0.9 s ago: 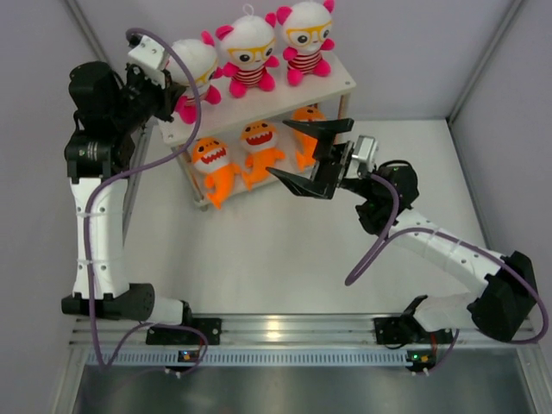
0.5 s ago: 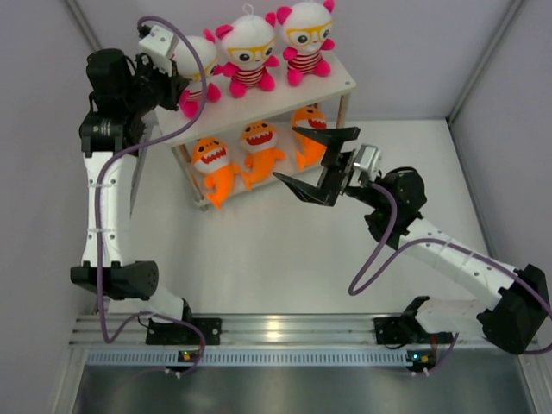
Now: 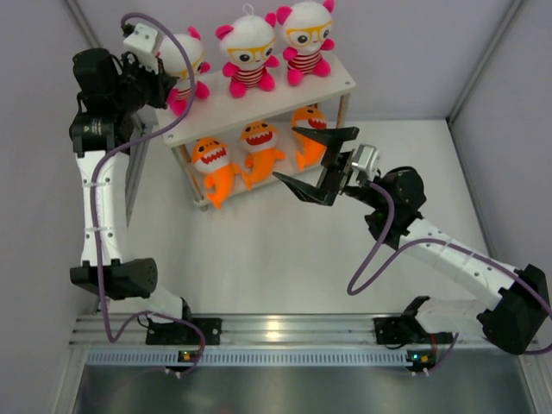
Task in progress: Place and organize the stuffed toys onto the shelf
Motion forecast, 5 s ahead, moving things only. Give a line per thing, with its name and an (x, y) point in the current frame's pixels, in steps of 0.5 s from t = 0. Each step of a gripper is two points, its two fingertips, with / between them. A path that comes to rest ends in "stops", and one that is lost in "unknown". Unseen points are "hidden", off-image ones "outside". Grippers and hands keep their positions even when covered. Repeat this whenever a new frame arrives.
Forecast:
robot's left gripper: (172, 78)/(173, 79) (177, 80)/(178, 81) (179, 79)/(180, 80) (169, 77)/(186, 82) (164, 77)/(192, 87) (160, 85)/(193, 99) (138, 104)/(176, 116) (97, 169)/(138, 168) (115, 236)/(150, 234) (119, 238)/(153, 235) (123, 236)/(157, 234)
robot's right gripper: (274, 170)/(293, 128) (274, 171)/(293, 128) (274, 171)/(293, 128) (273, 171)/(292, 128) (273, 171)/(291, 129) (272, 172)/(290, 130) (275, 157)/(299, 125) (331, 153)/(366, 145) (371, 191)/(405, 197) (375, 190)/(409, 199) (363, 182)/(396, 187)

